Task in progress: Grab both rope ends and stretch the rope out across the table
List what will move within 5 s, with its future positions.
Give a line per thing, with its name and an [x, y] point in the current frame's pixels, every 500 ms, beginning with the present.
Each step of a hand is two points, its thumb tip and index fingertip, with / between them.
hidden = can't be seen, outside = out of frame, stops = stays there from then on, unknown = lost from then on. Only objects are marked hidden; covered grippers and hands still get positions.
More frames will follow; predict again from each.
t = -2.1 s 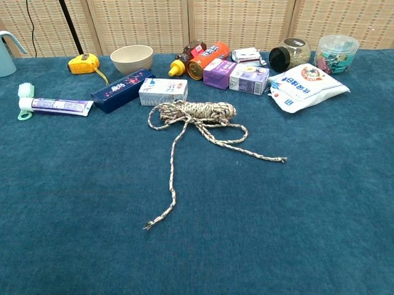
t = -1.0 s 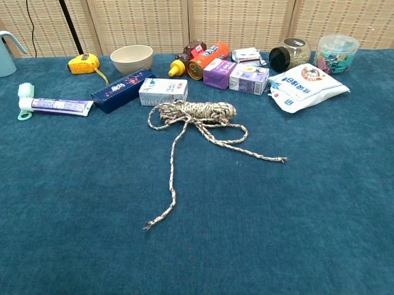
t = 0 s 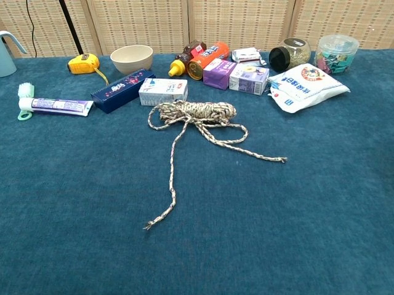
right robot hand: outside [333, 128]/[322, 101] [294, 139]/[284, 117] [275, 150]/[266, 130] [271, 159]/[264, 141] [271, 159]/[264, 147] [273, 160]/[267, 150] [275, 158]/[271, 151] [276, 156]/[272, 151] [276, 157]/[272, 153] [277, 159]/[272, 155]

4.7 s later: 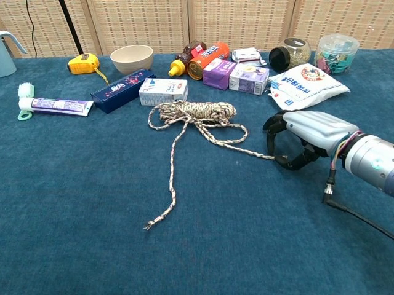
left robot hand: outside outside outside outside outside outside outside outside [82, 153]/[109, 134] [108, 178]/[137, 165] [126, 191]/[154, 180]
right robot hand: [276, 158]/[272, 154] [278, 160]/[273, 155] [277, 159]/[273, 155] [276, 158]/[273, 154] [275, 156]/[273, 153] [275, 157]/[274, 152] [275, 151]/[274, 147] [276, 151]/[276, 147] [278, 154]/[279, 149] [280, 157]/[280, 152] [283, 158]/[284, 153]

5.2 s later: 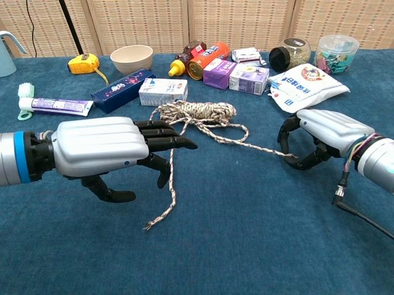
beige braided rope bundle: [201, 125] [201, 125] [201, 125] [201, 125] [202, 125] [202, 125] [202, 125] [199, 124] [194, 121] [189, 119] [190, 116]
left robot hand: [134, 196]/[161, 186] [156, 203]/[179, 196] [163, 206]/[185, 199] [169, 206]/[183, 202] [174, 205]/[182, 203] [174, 202]/[179, 203] [171, 198]/[175, 199] [151, 179]/[156, 179] [94, 145]/[98, 144] [48, 130]/[53, 128] [0, 115]/[0, 112]
right robot hand: [285, 158]/[286, 153] [289, 158]/[289, 153] [291, 157]/[292, 152] [292, 157]/[292, 152] [293, 157]/[294, 152] [294, 155]/[296, 151] [296, 153]/[297, 149] [297, 143]/[298, 138] [303, 131]/[303, 125] [316, 125]/[317, 120] [348, 116]/[350, 111]

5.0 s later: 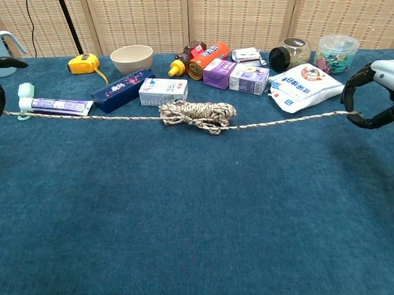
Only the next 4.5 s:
beige braided rope bundle: [190, 116] [192, 116] [194, 119] [195, 119] [192, 119] [187, 123] stops
left robot hand: [0, 115]/[0, 112] outside outside outside [0, 107]/[4, 103] [41, 123]/[78, 77] [27, 122]/[62, 62] [12, 119]/[44, 55] outside outside
right robot hand: [348, 116]/[350, 111] [383, 108]/[385, 103] [393, 104]/[393, 98] [386, 101]/[388, 95] [340, 108]/[341, 103] [332, 128]/[313, 102] [349, 135]/[325, 79] [370, 137]/[350, 79] [390, 122]/[379, 81] outside

